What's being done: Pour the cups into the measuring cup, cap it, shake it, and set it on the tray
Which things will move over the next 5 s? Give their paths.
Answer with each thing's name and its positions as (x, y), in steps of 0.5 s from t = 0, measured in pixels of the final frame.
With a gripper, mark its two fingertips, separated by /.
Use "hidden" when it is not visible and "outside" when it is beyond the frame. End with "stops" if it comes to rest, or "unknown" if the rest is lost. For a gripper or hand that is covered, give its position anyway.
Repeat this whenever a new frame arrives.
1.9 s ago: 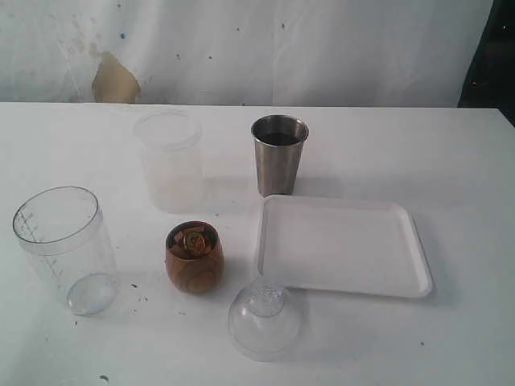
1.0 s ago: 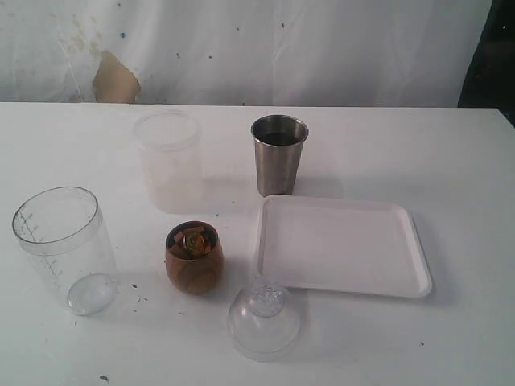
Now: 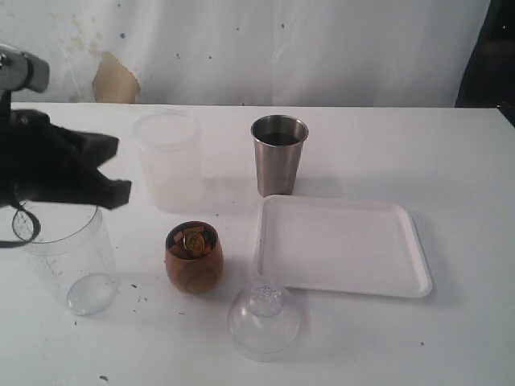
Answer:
robot's left gripper: (107, 137)/(108, 137) (136, 193)/(136, 193) (178, 243)/(178, 243) (206, 248)/(207, 248) (170, 283)/(213, 299) (164, 257)/(233, 269) (163, 252)/(231, 253) (161, 256)/(228, 256) (171, 251)/(238, 254) (168, 255)/(234, 255) (173, 256)/(232, 255)

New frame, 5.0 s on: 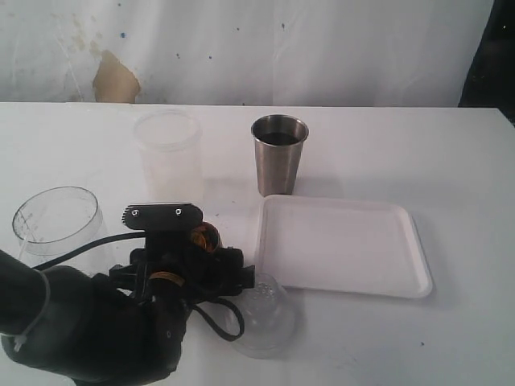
wooden cup: (196, 257) (196, 257) (200, 222) (129, 133) (78, 107) (28, 81) (34, 86) (54, 109) (4, 135) (3, 144) (4, 151)
gold coins and brown pieces: (195, 240) (196, 242) (200, 207) (123, 115) (74, 96) (24, 77) hidden hidden (3, 137) (3, 154) (2, 165)
robot's left gripper: (173, 256)/(232, 255) (176, 254)/(231, 261) (176, 216)/(236, 230) (96, 115)/(170, 144) outside/(1, 107) outside/(22, 91) (27, 86)/(93, 106) (24, 88)/(78, 111) outside/(14, 164) outside outside/(0, 187)

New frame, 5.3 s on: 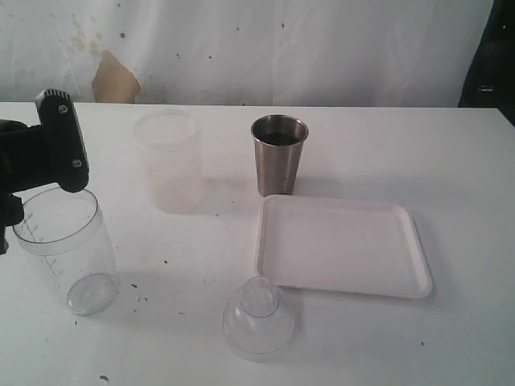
wooden cup: (6, 154) (5, 145) (9, 147) (14, 151) (16, 155) (24, 157) (29, 161) (36, 153) (48, 128) (61, 103) (88, 168)
robot's left gripper: outside outside outside outside outside (20, 96)/outside (27, 105)/outside (25, 103)/outside outside (36, 71)/(98, 107) (88, 155)/(134, 193)

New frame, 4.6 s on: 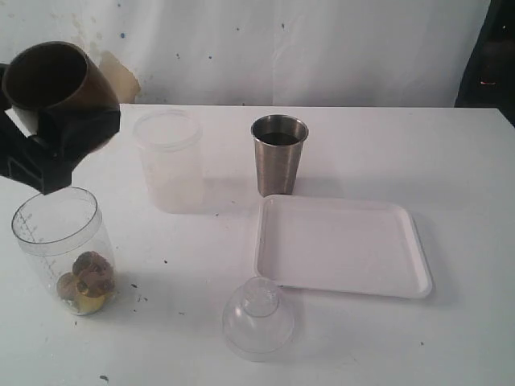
wooden cup: (64, 98) (94, 185) (111, 251) (124, 276) (157, 281) (178, 277) (183, 278) (187, 280) (183, 282) stops
robot's left gripper: (56, 79)/(114, 115) (99, 160)/(143, 199) (106, 242)/(154, 273) (109, 263)/(163, 281) (149, 263)/(202, 277) (167, 269)/(219, 286) (167, 273)/(219, 289) (160, 281)/(225, 298) (172, 220)/(205, 225) outside outside

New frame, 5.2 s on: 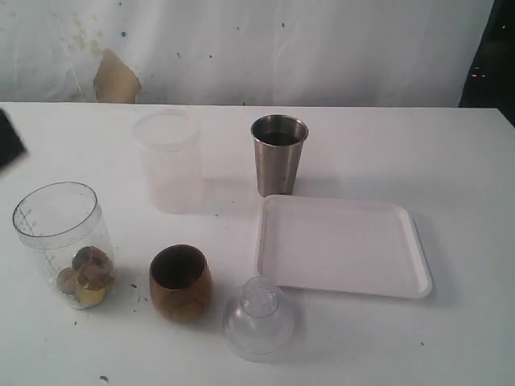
robot's left gripper: (42, 140)/(42, 140) (88, 329)/(89, 329) outside outside outside outside outside outside outside outside outside
robot's right gripper: outside outside outside outside outside outside outside outside (413, 84)/(416, 84) (315, 171)/(358, 157) (281, 171)/(334, 151)

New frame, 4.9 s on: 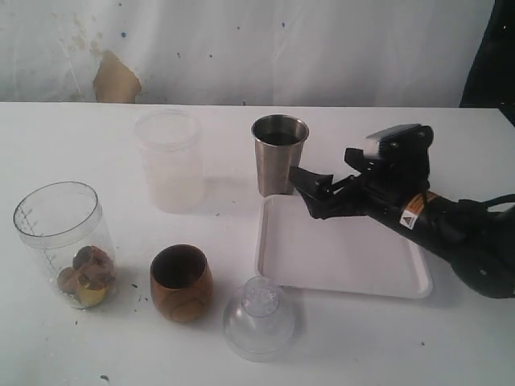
steel cup: (279, 154) (279, 154) (279, 154) (268, 133) (258, 112) (227, 108) (170, 139) (131, 155) (121, 148) (111, 141) (107, 133)
robot's right gripper: (288, 173)/(340, 154) (260, 157)/(312, 141) (248, 158)/(297, 143) (252, 157)/(289, 145) (240, 101)/(281, 83) (187, 121)/(231, 92) (131, 184)/(169, 135) (108, 173)/(146, 121) (103, 184)/(126, 124) (110, 172)/(124, 108) (113, 164)/(119, 98)

